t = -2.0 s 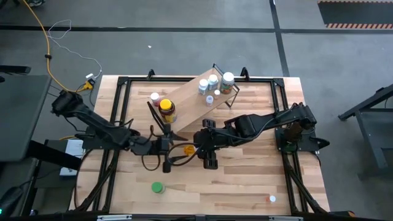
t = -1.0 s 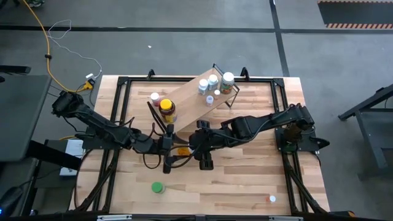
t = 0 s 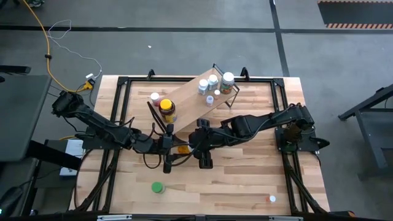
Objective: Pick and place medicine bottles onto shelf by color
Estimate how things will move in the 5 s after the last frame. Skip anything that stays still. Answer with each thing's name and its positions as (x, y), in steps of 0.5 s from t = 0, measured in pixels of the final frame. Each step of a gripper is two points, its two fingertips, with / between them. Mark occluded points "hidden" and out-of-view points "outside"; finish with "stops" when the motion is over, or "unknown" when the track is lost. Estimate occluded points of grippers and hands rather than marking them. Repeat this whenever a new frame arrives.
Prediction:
orange bottle with white cap: (185, 149) (185, 149) (184, 146) (189, 142) (192, 140) (193, 140) (193, 138) stops
robot's left gripper: (191, 145)/(190, 153) (191, 144)/(190, 153) (187, 143)/(187, 152) (189, 138)/(189, 147) (196, 137)/(197, 146) (196, 137)/(197, 146) (196, 137)/(197, 145) stops
robot's right gripper: (190, 152)/(190, 142) (192, 155)/(192, 139) (210, 151)/(211, 135) (214, 149)/(212, 135) (195, 152)/(196, 136) (192, 152)/(192, 136) (191, 142)/(191, 128) (191, 141)/(191, 127) (191, 141)/(191, 126) (191, 140)/(191, 128) (191, 139)/(191, 130)

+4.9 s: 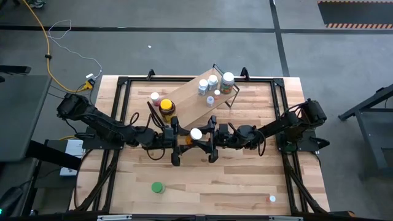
orange bottle with white cap: (194, 136) (193, 136) (193, 134) (194, 127) (199, 109) (200, 107) (200, 107) (201, 105) (201, 106) stops
robot's left gripper: (197, 135)/(198, 145) (197, 134)/(198, 147) (190, 133)/(190, 147) (178, 136)/(176, 151) stops
robot's right gripper: (191, 139)/(191, 129) (191, 138)/(191, 130) (191, 140)/(191, 131) (189, 128)/(192, 121) (194, 110)/(200, 104) (195, 107)/(201, 102) (195, 107)/(200, 101) (195, 105)/(201, 100) (194, 107)/(203, 99) (195, 113)/(203, 103) (203, 115)/(212, 105)

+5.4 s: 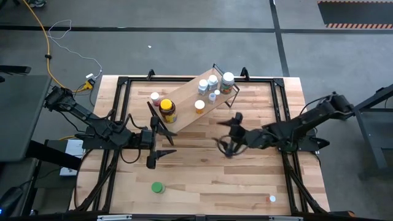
green-capped bottle: (158, 187) (158, 187) (158, 187) (158, 187) (158, 187) (159, 187) (161, 185) (165, 182) (180, 164) (195, 146) (197, 142)
robot's left gripper: (177, 136)/(177, 150) (177, 135)/(177, 149) (174, 160)/(169, 173) (164, 176)/(157, 190) (161, 177)/(154, 192) (162, 179)/(154, 192) (165, 178)/(157, 190) (167, 179)/(162, 186) (182, 160)/(179, 170) (192, 141)/(192, 151) (197, 140)/(198, 150)
robot's right gripper: (212, 136)/(216, 123) (215, 153)/(215, 138) (215, 153)/(215, 138) (215, 153)/(215, 138) (215, 153)/(215, 138) (215, 153)/(215, 138) (215, 153)/(215, 138) (215, 153)/(215, 138) (212, 154)/(211, 139) (205, 154)/(205, 138) (199, 151)/(201, 136)

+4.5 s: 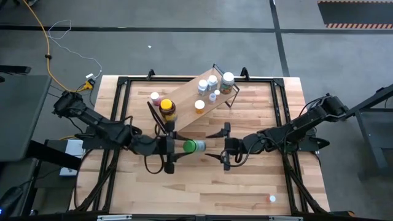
green-capped bottle: (195, 146) (197, 142) (198, 140) (197, 141) (196, 140) (200, 138) (207, 132) (209, 118) (208, 112) (207, 108) (205, 106)
robot's left gripper: (192, 141)/(192, 151) (197, 140)/(198, 150) (196, 136)/(198, 145) (194, 136)/(197, 146) (194, 135)/(197, 145) (192, 141)/(194, 154) (181, 149)/(180, 163) (166, 144)/(161, 159) stops
robot's right gripper: (205, 154)/(205, 138) (199, 151)/(201, 136) (195, 146)/(197, 132) (194, 146)/(197, 132) (194, 144)/(196, 134) (199, 143)/(200, 133) (205, 137)/(207, 128) (205, 121)/(209, 113) (202, 115)/(207, 108) (201, 112)/(206, 106) (201, 109)/(207, 103)

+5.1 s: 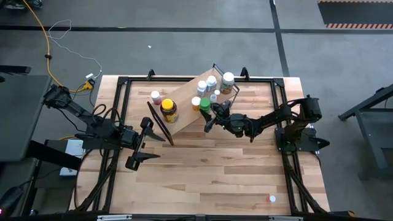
robot's right gripper: (200, 109)/(206, 104) (197, 106)/(203, 101) (197, 106)/(204, 101) (197, 105)/(204, 100) (195, 107)/(204, 99) (197, 110)/(208, 102) (198, 123)/(206, 112) (211, 150)/(211, 136) (216, 156)/(217, 143) (253, 186)/(264, 179) (264, 194)/(277, 189)

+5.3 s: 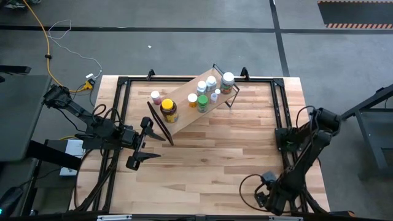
small red bottle with white cap: hidden hidden hidden hidden (243, 185) (227, 176) (218, 167) (214, 163) (211, 161) (209, 159) (207, 159)
robot's left gripper: (165, 141)/(161, 156) (165, 141)/(161, 155) (165, 141)/(161, 155) (165, 141)/(161, 155) (165, 141)/(161, 155) (178, 148)/(175, 162) (202, 153)/(200, 166) (209, 159)/(206, 171) (210, 159)/(207, 171) (210, 158)/(208, 168) (210, 157)/(209, 164)
robot's right gripper: (264, 201)/(278, 195) (265, 200)/(277, 195) (269, 201)/(276, 198) (270, 200)/(274, 198) (245, 187)/(247, 184) (223, 174)/(224, 170) (219, 170)/(219, 166) (215, 165)/(215, 160) (211, 163)/(212, 158) (210, 161)/(211, 156) (208, 161)/(208, 156)

